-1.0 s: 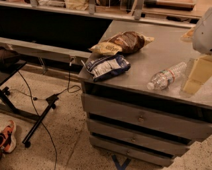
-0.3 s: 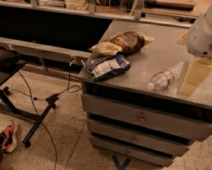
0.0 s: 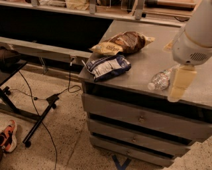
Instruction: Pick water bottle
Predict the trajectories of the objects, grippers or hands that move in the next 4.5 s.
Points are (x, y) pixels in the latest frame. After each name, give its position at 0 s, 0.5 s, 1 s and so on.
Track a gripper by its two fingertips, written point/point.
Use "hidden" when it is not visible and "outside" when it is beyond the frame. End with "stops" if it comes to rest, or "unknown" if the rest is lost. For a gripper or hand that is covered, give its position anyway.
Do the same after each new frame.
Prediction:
clear plastic water bottle: (168, 76) (168, 76) (168, 76) (168, 76) (168, 76) (168, 76) (168, 76) (167, 76) (165, 74) (170, 69)
robot gripper: (164, 49)/(173, 101) (163, 50)/(173, 101) (165, 48)/(183, 97) (164, 48)/(192, 92) (158, 51)/(190, 88) (156, 53)/(188, 89) (154, 55)/(185, 90) (157, 63)/(174, 88) (159, 67)/(168, 85) (164, 61)/(174, 79)

